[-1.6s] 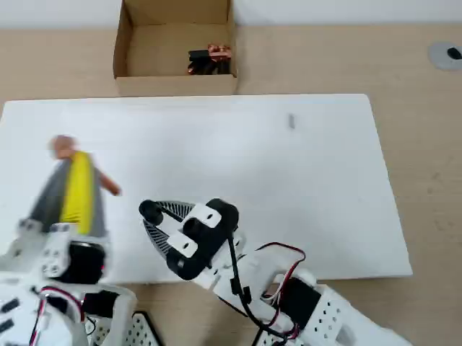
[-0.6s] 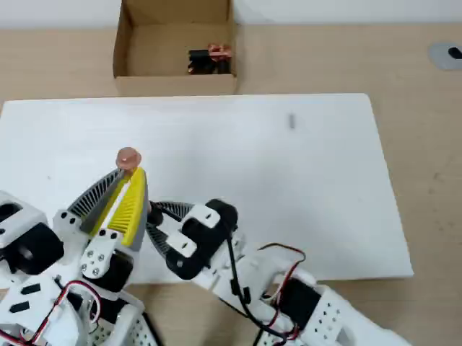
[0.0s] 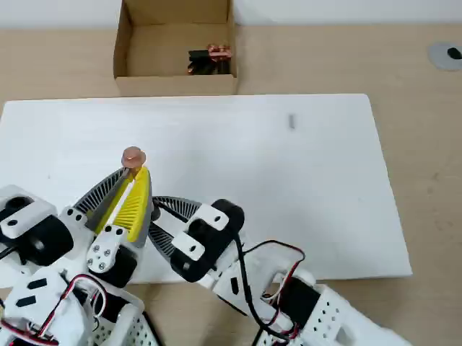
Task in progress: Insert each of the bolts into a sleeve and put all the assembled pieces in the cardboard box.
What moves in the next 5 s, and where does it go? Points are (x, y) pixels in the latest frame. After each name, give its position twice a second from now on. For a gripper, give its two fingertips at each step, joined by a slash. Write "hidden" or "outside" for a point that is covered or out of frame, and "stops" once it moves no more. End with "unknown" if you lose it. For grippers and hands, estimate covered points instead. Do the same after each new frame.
copper bolt: (139, 177) (139, 176) (139, 176) (136, 171) (134, 163) (137, 151) (141, 152) (146, 156) (151, 159) (154, 155) (175, 164)
black sleeve: (149, 209) (149, 209) (149, 209) (154, 202) (159, 195) (160, 195) (160, 195) (160, 195) (160, 195) (163, 193) (177, 173)
left gripper: (128, 169)/(144, 168) (127, 168)/(144, 167) (128, 168)/(144, 167) (124, 162)/(141, 161) (121, 154)/(138, 152) (122, 143)/(139, 141) (128, 144)/(144, 142) (134, 147)/(150, 147) (140, 150)/(155, 151) (142, 148)/(153, 149) (152, 174)/(158, 175)
right gripper: (146, 216)/(154, 198) (146, 216)/(154, 198) (146, 216)/(154, 198) (148, 209)/(159, 192) (151, 203)/(165, 186) (152, 203)/(165, 186) (152, 203)/(165, 186) (152, 203)/(165, 186) (152, 203)/(165, 187) (156, 200)/(168, 183) (171, 179)/(183, 166)

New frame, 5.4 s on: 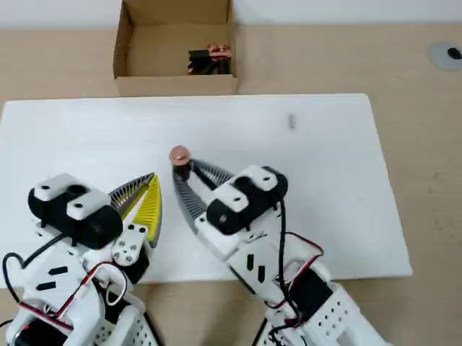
copper bolt: (181, 164) (195, 81) hidden hidden hidden hidden hidden (217, 57) stops
black sleeve: (182, 171) (195, 88) hidden hidden hidden hidden hidden (214, 68) stops
left gripper: (152, 174)/(157, 175) (97, 163)/(103, 164) (111, 181)/(118, 180) (108, 188)/(115, 187) (105, 195)/(112, 194) (103, 202)/(110, 201) (104, 210)/(111, 208) (110, 218)/(118, 216) stops
right gripper: (174, 175)/(190, 161) (186, 94)/(204, 81) (195, 58)/(212, 50) (199, 61)/(217, 55) (203, 63)/(221, 59) (208, 64)/(227, 60) (237, 66)/(258, 62) (314, 122)/(338, 119) (313, 211)/(328, 209) (297, 219)/(307, 218) (297, 219)/(305, 218)

